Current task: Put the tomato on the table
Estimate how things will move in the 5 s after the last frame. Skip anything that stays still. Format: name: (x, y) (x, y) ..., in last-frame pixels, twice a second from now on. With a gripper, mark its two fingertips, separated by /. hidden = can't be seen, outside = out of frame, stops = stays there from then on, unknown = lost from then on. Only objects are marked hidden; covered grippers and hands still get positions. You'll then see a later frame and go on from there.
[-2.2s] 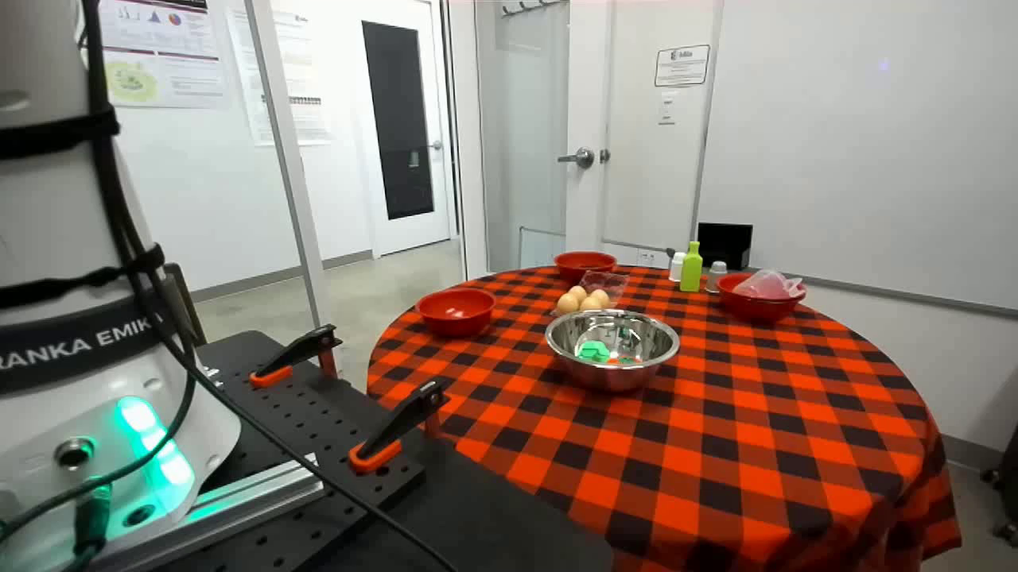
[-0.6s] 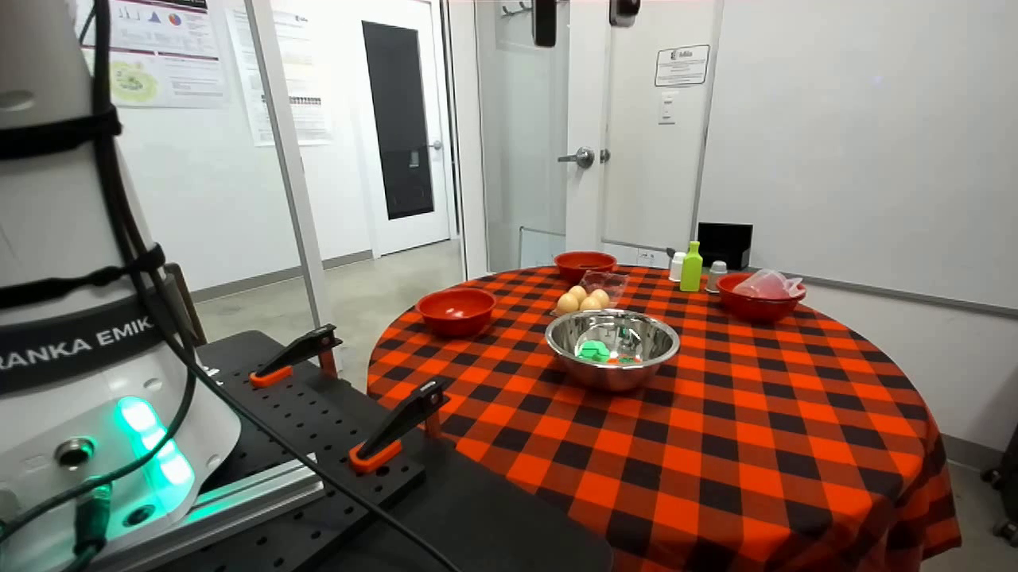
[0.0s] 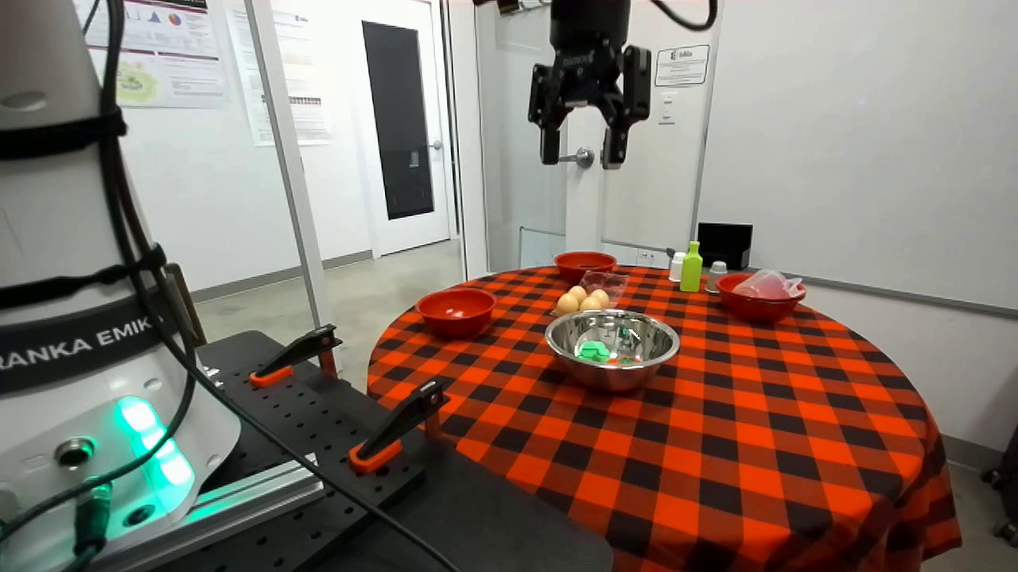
gripper: (615, 170)/(556, 166) (611, 244)/(560, 233) (634, 283)/(585, 269) (653, 316)/(608, 298) (655, 336)/(617, 316) (644, 345)/(616, 324) (646, 358)/(622, 335) (638, 376)/(617, 352) stops

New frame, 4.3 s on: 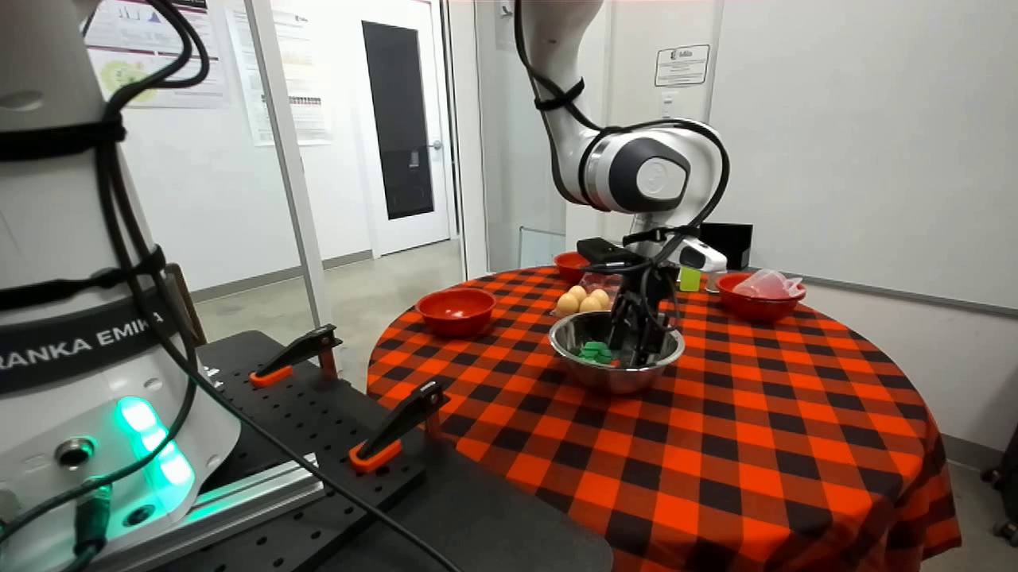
red tomato: (622, 372) (624, 371) (625, 371) (630, 364) (633, 327) (581, 283) (486, 278) (445, 295) (464, 317) (483, 337) (488, 354)
gripper: (635, 375)/(615, 351) (634, 377)/(615, 353) (629, 382)/(617, 366) (632, 379)/(619, 363) (643, 338)/(630, 322) (588, 288)/(573, 274) (490, 285)/(470, 273) (454, 297)/(428, 288) (479, 321)/(453, 313) (493, 344)/(469, 335) (500, 356)/(477, 347)

